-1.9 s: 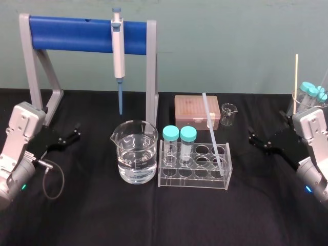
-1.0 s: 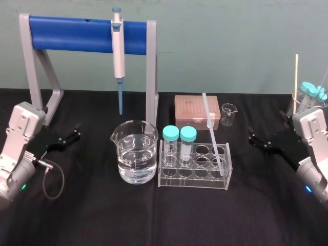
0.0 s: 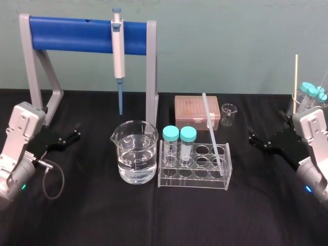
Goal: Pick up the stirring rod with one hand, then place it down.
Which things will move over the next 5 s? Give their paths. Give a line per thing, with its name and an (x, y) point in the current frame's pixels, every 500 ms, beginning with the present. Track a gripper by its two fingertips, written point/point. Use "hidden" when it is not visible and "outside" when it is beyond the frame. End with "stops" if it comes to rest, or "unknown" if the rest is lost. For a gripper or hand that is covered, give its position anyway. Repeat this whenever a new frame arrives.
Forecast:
translucent white stirring rod: (213, 134) (213, 134) (213, 134) (213, 134) (213, 134) (213, 134) (213, 134) (214, 134) (215, 132) (216, 129) (218, 108)
robot's right gripper: (248, 127)/(277, 113) (249, 124)/(277, 111) (231, 115)/(255, 107) (208, 113)/(231, 103) (196, 113)/(218, 102) (194, 114)/(215, 102) (194, 113)/(214, 103) (200, 110)/(210, 105) (205, 109)/(207, 108) (207, 101)/(209, 100) (213, 80)/(215, 79)

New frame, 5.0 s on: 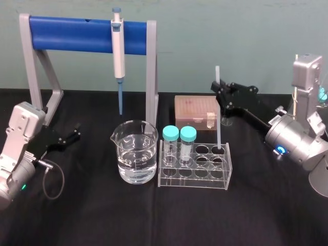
translucent white stirring rod: (218, 108) (228, 76) (230, 73) (232, 70) (232, 70) (230, 71) (229, 72) (229, 76) (230, 80) (227, 95) (224, 109)
robot's right gripper: (213, 80)/(215, 79) (225, 48)/(228, 47) (231, 39)/(233, 38) (230, 41)/(232, 40) (229, 44)/(232, 43) (226, 46)/(229, 45) (226, 46)/(228, 44) (227, 46)/(229, 44) (226, 51)/(229, 49) (218, 75)/(220, 73) (219, 85)/(221, 84)

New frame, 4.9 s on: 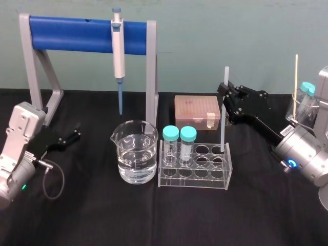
translucent white stirring rod: (224, 109) (223, 108) (221, 116) (220, 120) (219, 123) (218, 127) (218, 131) (216, 130) (214, 133) stops
robot's right gripper: (219, 85)/(221, 83) (219, 83)/(221, 82) (215, 92)/(217, 91) (215, 98)/(217, 97) (214, 99)/(216, 98) (213, 105)/(215, 104) (213, 109)/(215, 108) (212, 109)/(215, 108) (205, 111)/(219, 104) (202, 111)/(226, 100) (236, 96)/(265, 92)

